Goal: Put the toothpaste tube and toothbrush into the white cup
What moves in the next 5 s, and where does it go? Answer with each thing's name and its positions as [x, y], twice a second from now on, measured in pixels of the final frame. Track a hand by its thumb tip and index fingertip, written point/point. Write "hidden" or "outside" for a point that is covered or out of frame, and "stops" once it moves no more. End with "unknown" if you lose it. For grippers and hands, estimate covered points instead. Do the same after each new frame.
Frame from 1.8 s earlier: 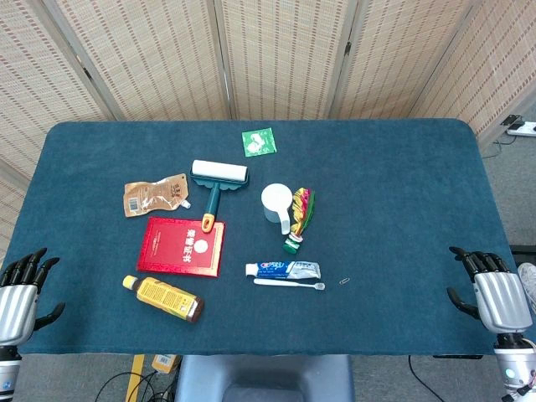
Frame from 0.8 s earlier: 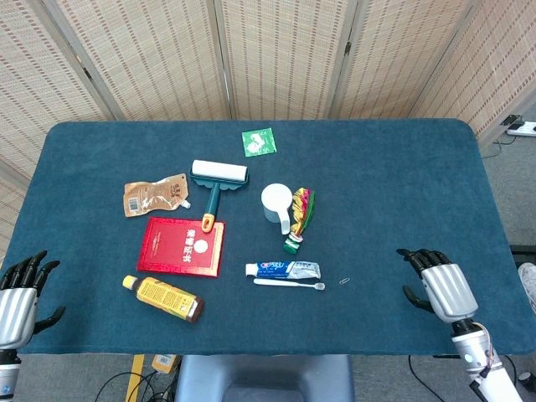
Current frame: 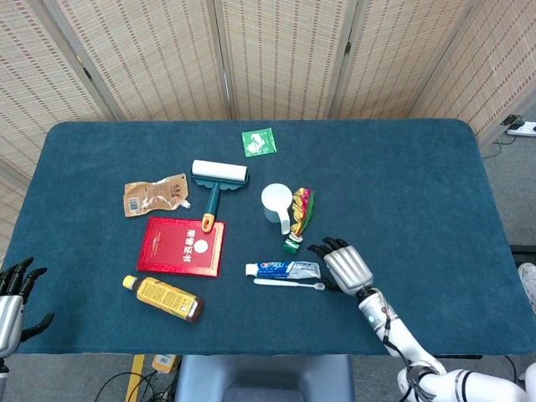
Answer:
blue and white toothpaste tube: [283, 270] [283, 270] [285, 265] [301, 258] [338, 249] [373, 241] [372, 241] [334, 252] [318, 251] [317, 249] [325, 253]
left hand: [53, 314]/[46, 269] [50, 315]/[44, 271] [50, 316]/[43, 274] [52, 316]/[46, 274] [57, 314]/[52, 273] [64, 314]/[60, 273] [63, 315]/[58, 274] [55, 317]/[49, 277] [52, 319]/[46, 279] stops
right hand: [322, 279]/[308, 248] [307, 281]/[296, 250] [307, 273]/[299, 251] [321, 262]/[313, 245] [356, 252]/[347, 236] [387, 245]/[377, 228] [379, 244]/[366, 226] [341, 257]/[316, 226] [326, 264]/[299, 229] [320, 263]/[297, 235] [322, 265]/[304, 244]

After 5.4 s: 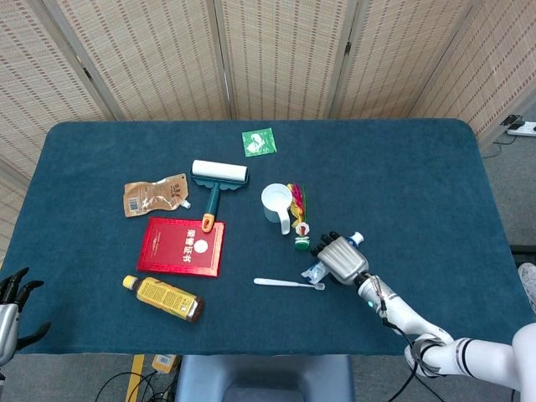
blue and white toothpaste tube: [333, 257] [336, 260] [338, 259] [330, 245] [300, 216] [278, 191] [272, 182] [271, 185] [271, 188] stops
right hand: [324, 267]/[312, 252] [325, 268]/[314, 253] [328, 265]/[319, 250] [323, 251]/[320, 236] [293, 224]/[295, 206] [271, 197]/[275, 179] [264, 184]/[271, 170] [263, 186]/[270, 172] [265, 190]/[269, 172] [267, 191]/[267, 168] [286, 191]/[284, 163]

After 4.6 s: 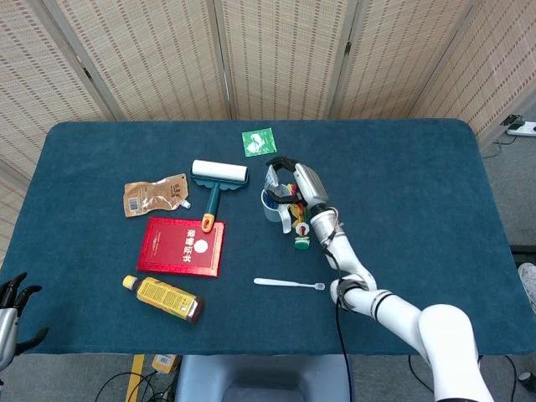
white toothbrush: [289, 284] [289, 284] [289, 284] [289, 284] [289, 284] [289, 284] [289, 284] [292, 286] [303, 281] [301, 284] [299, 292]
right hand: [267, 192]/[266, 164] [291, 191]/[288, 163] [312, 204]/[308, 179] [316, 264]/[312, 250] [301, 286]/[291, 273] [278, 285]/[261, 274] [275, 293]/[257, 283] [296, 309]/[278, 299] [319, 296]/[302, 286] [308, 293]/[291, 281] [303, 295]/[284, 281]

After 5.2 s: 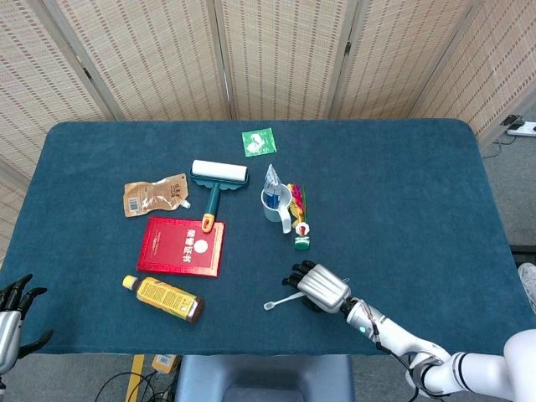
white toothbrush: [298, 296] [298, 296] [298, 296] [300, 297] [298, 292] [296, 247] [285, 214] [280, 197] [276, 191] [274, 193] [268, 200]
right hand: [302, 298]/[283, 282] [298, 299]/[282, 286] [297, 299]/[283, 288] [299, 301]/[285, 290] [297, 296]/[286, 285] [290, 252]/[287, 242] [281, 219]/[280, 207] [280, 201]/[279, 188] [277, 194]/[278, 182] [275, 195]/[277, 184] [277, 197]/[277, 171]

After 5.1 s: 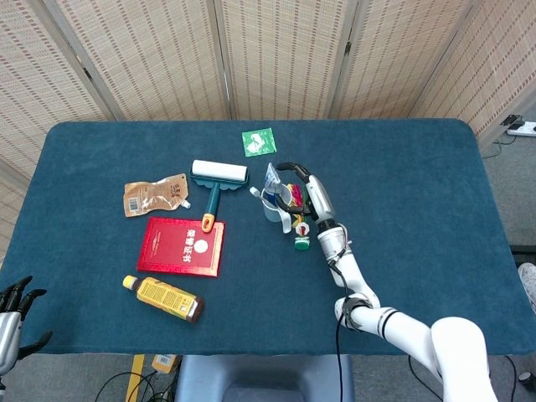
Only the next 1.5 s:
left hand: [51, 332]/[46, 291] [54, 325]/[48, 283] [68, 312]/[65, 271] [81, 302]/[77, 261]
right hand: [277, 198]/[276, 168] [303, 197]/[298, 167] [374, 237]/[368, 205] [426, 278]/[427, 240]

